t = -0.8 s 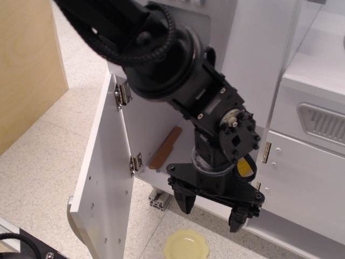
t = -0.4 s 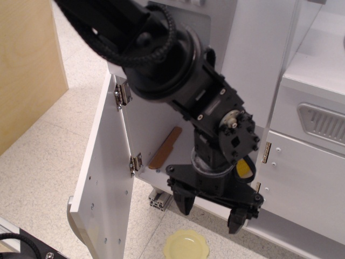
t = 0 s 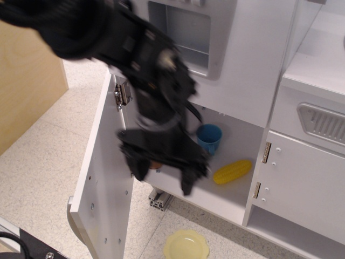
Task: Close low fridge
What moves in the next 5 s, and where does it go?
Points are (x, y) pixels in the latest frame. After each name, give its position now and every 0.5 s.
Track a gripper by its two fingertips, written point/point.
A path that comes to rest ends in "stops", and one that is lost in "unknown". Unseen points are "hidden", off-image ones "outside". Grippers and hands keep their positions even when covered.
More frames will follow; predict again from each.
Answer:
white lower fridge door: (105, 186) (105, 186) (113, 185) (135, 183) (156, 181) (161, 180) (165, 178) (167, 178) (169, 176) (179, 165) (186, 155)
black robot gripper: (140, 180)/(187, 194) (96, 153)/(140, 163) (80, 140)/(123, 146) (107, 148)/(150, 151) (134, 155)/(176, 155) (121, 156)/(165, 157) (108, 156)/(155, 159) (102, 168)/(146, 172) (115, 180)/(156, 183) (151, 178)/(190, 177) (171, 169)/(209, 166)

